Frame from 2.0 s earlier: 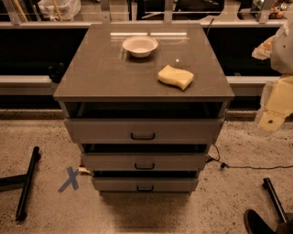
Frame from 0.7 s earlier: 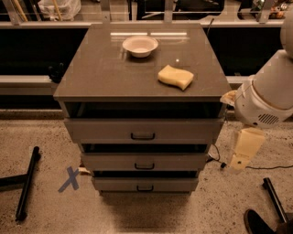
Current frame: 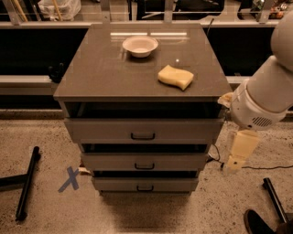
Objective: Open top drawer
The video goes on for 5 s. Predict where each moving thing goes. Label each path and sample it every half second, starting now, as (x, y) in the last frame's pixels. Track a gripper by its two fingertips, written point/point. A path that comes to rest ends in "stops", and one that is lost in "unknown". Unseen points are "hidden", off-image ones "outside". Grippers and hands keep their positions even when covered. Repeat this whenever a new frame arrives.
robot gripper with yellow fingers: (230, 172)/(218, 101) (218, 167)/(205, 104) (212, 165)/(200, 105) (208, 166)/(194, 107) (199, 164)/(185, 106) (192, 161)/(179, 107) (187, 163)/(176, 113) (183, 160)/(174, 116) (177, 152)/(173, 119) (175, 143)/(174, 126) (175, 139)/(174, 128)

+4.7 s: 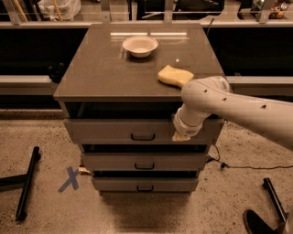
grey drawer with black handle: (144, 125) (144, 125) (144, 125) (144, 125) (144, 126) (144, 126) (144, 126) (144, 126) (144, 127) (143, 133) (143, 136)
robot gripper with yellow fingers: (175, 139)/(174, 128) (175, 139)/(174, 128) (175, 139)/(174, 128) (176, 143)/(174, 126) (179, 154)/(174, 121) (181, 156)/(174, 117) (184, 157)/(174, 114) (184, 156)/(175, 115) (180, 149)/(176, 125) (180, 151)/(176, 135) (181, 152)/(177, 139)

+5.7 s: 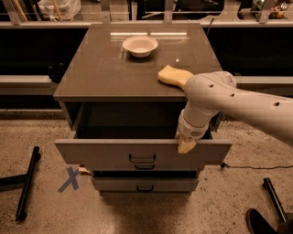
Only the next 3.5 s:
grey drawer with black handle: (143, 136) (143, 137) (143, 138) (143, 138) (143, 140) (143, 143) (143, 150) (143, 151)
robot gripper with yellow fingers: (181, 153)/(177, 141) (182, 158)/(177, 140) (186, 169)/(176, 131) (187, 177)/(174, 129) (185, 177)/(174, 137) (181, 173)/(175, 150) (184, 181)/(178, 166) (194, 194)/(179, 148)

